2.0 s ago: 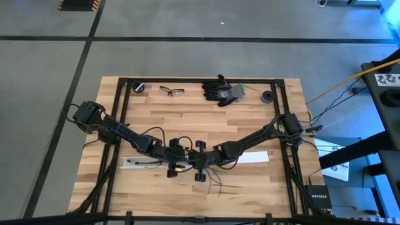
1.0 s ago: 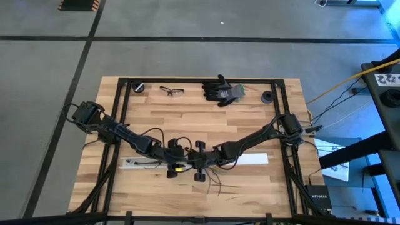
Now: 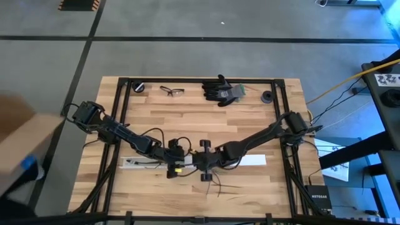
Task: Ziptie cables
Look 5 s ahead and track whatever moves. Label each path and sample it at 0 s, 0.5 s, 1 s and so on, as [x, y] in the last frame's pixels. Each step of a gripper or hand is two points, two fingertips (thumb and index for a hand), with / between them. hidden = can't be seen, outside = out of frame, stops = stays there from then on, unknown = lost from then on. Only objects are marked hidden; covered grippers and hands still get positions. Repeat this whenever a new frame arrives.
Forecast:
robot's left gripper: [185, 157]/[185, 165] [185, 157]/[185, 165] [181, 155]/[181, 166] [176, 154]/[177, 166] [181, 158]/[181, 169] [181, 159]/[181, 169] [182, 160]/[182, 170] [182, 159]/[182, 169] [182, 159]/[182, 168] [183, 159]/[183, 169] [182, 155]/[182, 166]
robot's right gripper: [196, 161]/[196, 161] [185, 162]/[185, 162] [186, 161]/[186, 161] [186, 161]/[186, 161] [186, 162]/[186, 161] [185, 163]/[185, 162] [177, 161]/[177, 161] [183, 157]/[183, 156] [179, 162]/[179, 161] [174, 159]/[174, 159] [184, 156]/[184, 156]

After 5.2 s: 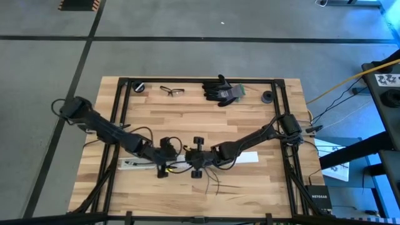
robot's left gripper: [178, 155]/[177, 167] [174, 156]/[174, 168] [177, 157]/[176, 167] [176, 157]/[176, 167] [177, 157]/[176, 166] [177, 157]/[177, 167] [175, 154]/[174, 166] [170, 157]/[169, 168] [173, 156]/[172, 168] [175, 159]/[174, 168] [175, 159]/[174, 167]
robot's right gripper: [185, 157]/[185, 156] [184, 157]/[184, 157] [185, 158]/[185, 158] [186, 163]/[186, 162] [172, 164]/[172, 164] [172, 156]/[172, 156] [186, 155]/[186, 155] [185, 158]/[185, 158] [185, 159]/[185, 159] [187, 165]/[187, 165] [183, 165]/[183, 164]

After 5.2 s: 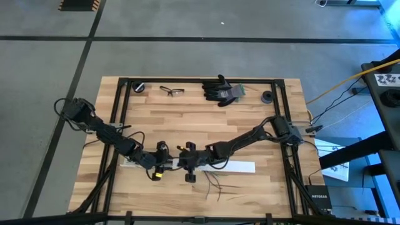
hand on the left: outside outside outside outside outside [204, 19]/[201, 23] [222, 21]/[219, 25] outside [265, 1]/[260, 3] outside outside
hand on the right: outside outside outside outside outside outside outside [358, 24]/[360, 29] [339, 29]/[340, 35] [336, 31]/[337, 35] [329, 59]/[329, 64]
robot's left gripper: [175, 159]/[174, 168] [177, 157]/[176, 168] [171, 157]/[170, 168] [172, 158]/[171, 170] [174, 161]/[174, 170] [174, 161]/[173, 171] [175, 160]/[173, 171] [167, 159]/[167, 170] [169, 160]/[168, 168] [170, 161]/[169, 169] [176, 156]/[176, 167]
robot's right gripper: [179, 164]/[179, 164] [175, 163]/[175, 162] [187, 158]/[187, 158] [188, 161]/[188, 160] [187, 162]/[187, 161] [174, 163]/[175, 163] [180, 156]/[180, 156] [187, 163]/[187, 163] [187, 164]/[187, 164] [176, 163]/[176, 163] [187, 159]/[187, 158]

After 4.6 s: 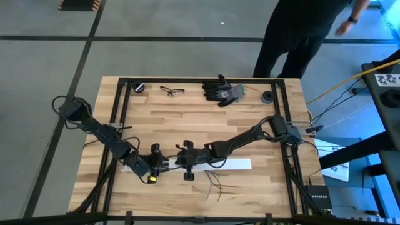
white slotted cable duct: [186, 164] [190, 162] [191, 162] [191, 162] [191, 162] [191, 162] [192, 161] stops
bundle of thin cables: [191, 174] [195, 171] [196, 171] [196, 171] [196, 171] [196, 171] [196, 170] [198, 169] stops
hand on the right: [336, 31]/[337, 35] [327, 66]/[327, 71] [263, 39]/[266, 44] [237, 38]/[241, 43] [199, 32]/[202, 35] [170, 13]/[173, 17] outside outside outside outside outside
robot's left gripper: [170, 161]/[170, 170] [178, 155]/[178, 166] [176, 156]/[176, 168] [172, 155]/[173, 166] [171, 156]/[172, 167] [172, 158]/[172, 166] [172, 158]/[172, 167] [172, 156]/[172, 168] [164, 154]/[164, 165] [168, 153]/[168, 165] [169, 152]/[169, 164]
robot's right gripper: [176, 162]/[176, 162] [192, 159]/[192, 159] [197, 156]/[197, 155] [195, 154]/[195, 153] [195, 155]/[195, 154] [190, 163]/[190, 163] [178, 162]/[178, 162] [183, 159]/[183, 158] [192, 159]/[192, 159] stops

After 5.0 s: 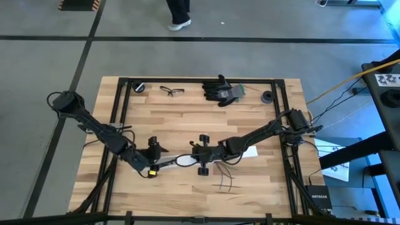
robot's left gripper: [169, 152]/[169, 164] [169, 151]/[169, 163] [169, 152]/[170, 163] [169, 150]/[170, 161] [169, 150]/[170, 161] [169, 154]/[170, 166] [170, 154]/[171, 165] [174, 156]/[175, 167] stops
robot's right gripper: [191, 156]/[191, 156] [190, 156]/[191, 156] [191, 156]/[191, 156] [191, 156]/[191, 156] [191, 156]/[191, 156] [190, 156]/[190, 156] [190, 155]/[190, 154] [188, 159]/[188, 158] [191, 159]/[191, 159] [192, 160]/[192, 160] [184, 162]/[184, 162]

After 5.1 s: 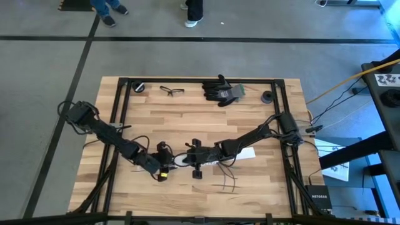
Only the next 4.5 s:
robot's left gripper: [177, 158]/[177, 167] [174, 161]/[174, 170] [176, 160]/[175, 171] [169, 159]/[169, 170] [169, 160]/[168, 171] [167, 161]/[167, 172] [166, 162]/[166, 174] [167, 159]/[168, 170] [168, 160]/[168, 172] [170, 161]/[170, 173]
robot's right gripper: [184, 162]/[184, 162] [185, 160]/[185, 160] [188, 161]/[188, 157] [189, 161]/[190, 153] [188, 161]/[189, 153] [188, 162]/[188, 153] [189, 171]/[189, 162] stops

